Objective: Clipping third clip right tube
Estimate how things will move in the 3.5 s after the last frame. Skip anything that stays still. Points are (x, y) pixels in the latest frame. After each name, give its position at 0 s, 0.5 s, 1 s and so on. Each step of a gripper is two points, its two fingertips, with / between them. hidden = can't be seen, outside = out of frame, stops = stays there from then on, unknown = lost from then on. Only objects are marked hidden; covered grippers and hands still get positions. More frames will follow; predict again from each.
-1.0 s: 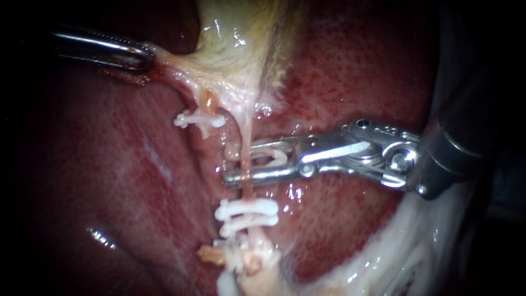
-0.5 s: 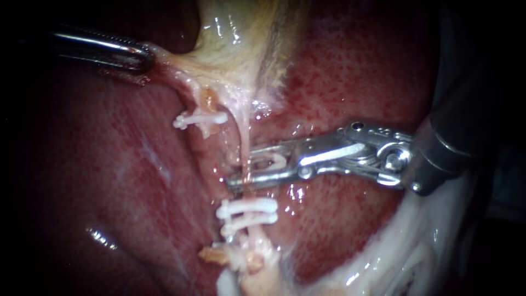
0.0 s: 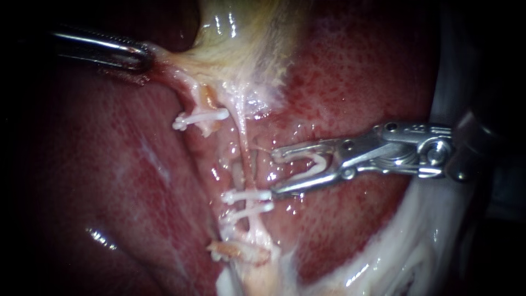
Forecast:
white surgical clip: (302, 167) (329, 165) (303, 167) (277, 170) (251, 172) (247, 168) (244, 153) (239, 151)
right gripper: (273, 155)/(270, 192) (296, 151)/(296, 190) (270, 153)/(270, 192) (245, 156)/(244, 194) (219, 158)/(218, 197) (212, 157)/(214, 192) (209, 142)/(212, 177) (204, 146)/(207, 164)

